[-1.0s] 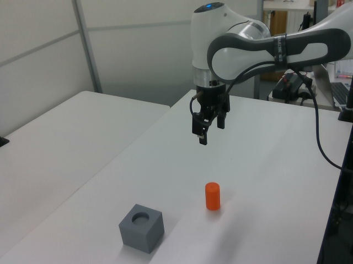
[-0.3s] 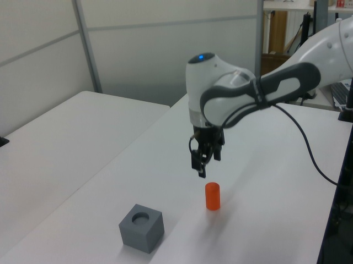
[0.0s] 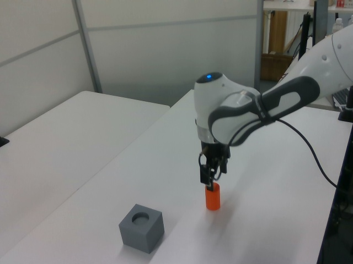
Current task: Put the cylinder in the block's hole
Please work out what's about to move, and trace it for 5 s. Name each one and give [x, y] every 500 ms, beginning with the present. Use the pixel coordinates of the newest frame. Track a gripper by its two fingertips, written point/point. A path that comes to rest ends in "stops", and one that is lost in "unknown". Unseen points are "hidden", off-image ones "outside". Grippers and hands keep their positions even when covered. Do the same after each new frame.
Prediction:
orange cylinder: [213, 196] [213, 194] [213, 194] [203, 183] [167, 179] [141, 198] [139, 208] stops
gripper: [223, 174]/[211, 190] [224, 185]/[216, 197] [219, 185]/[210, 198] [210, 181]/[204, 190] [171, 167]/[163, 176] [143, 193]/[134, 203] [141, 202]/[133, 213] [147, 201]/[137, 215] [155, 181]/[139, 201] [190, 121]/[172, 137] [208, 108]/[190, 123]

